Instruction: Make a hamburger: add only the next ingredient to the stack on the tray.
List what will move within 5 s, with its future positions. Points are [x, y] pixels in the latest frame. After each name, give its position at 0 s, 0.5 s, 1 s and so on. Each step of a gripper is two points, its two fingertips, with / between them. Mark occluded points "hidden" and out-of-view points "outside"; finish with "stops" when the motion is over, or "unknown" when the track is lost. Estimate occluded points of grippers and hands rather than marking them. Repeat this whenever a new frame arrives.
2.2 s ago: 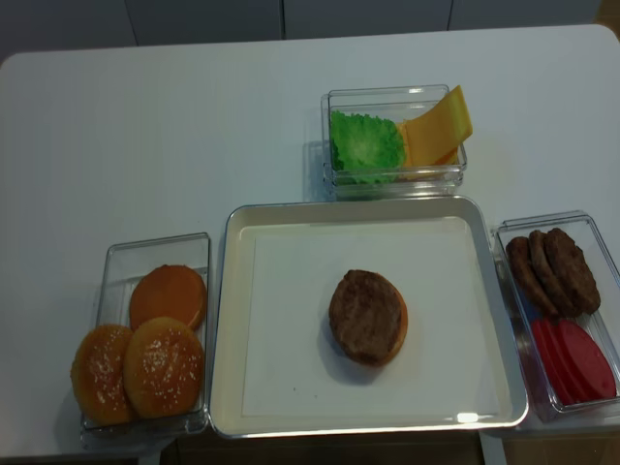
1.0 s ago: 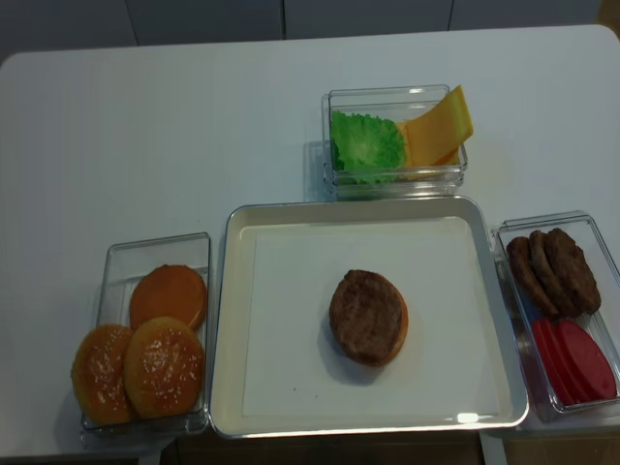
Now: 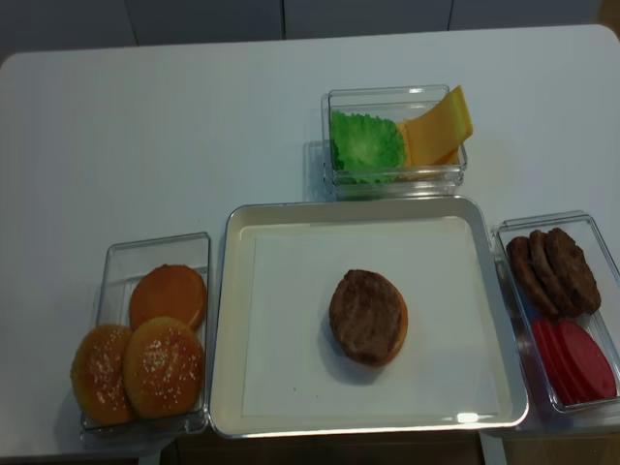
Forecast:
yellow cheese slice: [438, 129] [438, 129] [438, 129] [438, 129] [438, 129] [438, 129] [438, 129] [438, 129] [446, 123] [453, 118] [458, 118]
black robot gripper: outside [556, 170]/[572, 201] [519, 129]/[528, 163] [469, 87]/[473, 121] [454, 81]/[459, 116] [457, 88]/[463, 125] [452, 92]/[461, 131] [452, 93]/[463, 127] [457, 86]/[465, 115] [462, 79]/[467, 102] [478, 89]/[479, 107]

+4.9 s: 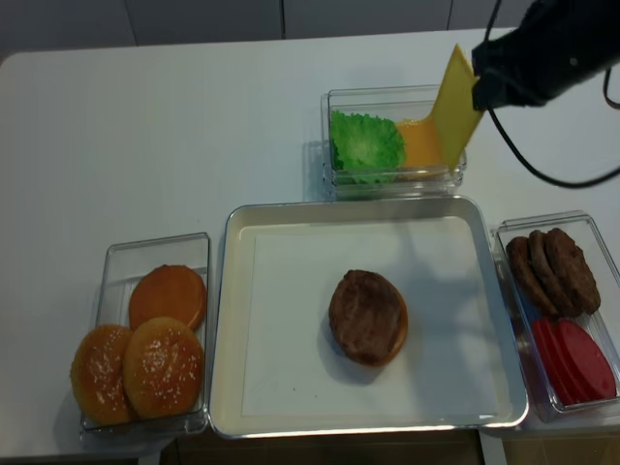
yellow cheese slice: [456, 108] [466, 167] [421, 213] [368, 258] [329, 292] [344, 298] [357, 305] [365, 310] stops
black robot gripper: [476, 78]/[478, 97] [488, 144]/[486, 158] [438, 194]/[437, 207] [380, 241]/[380, 254] [338, 278]/[340, 290] [361, 285]/[366, 296] [371, 293]/[377, 304] [378, 294]/[384, 305] [381, 284]/[395, 313] [438, 254]/[455, 283] [484, 233]/[501, 264]

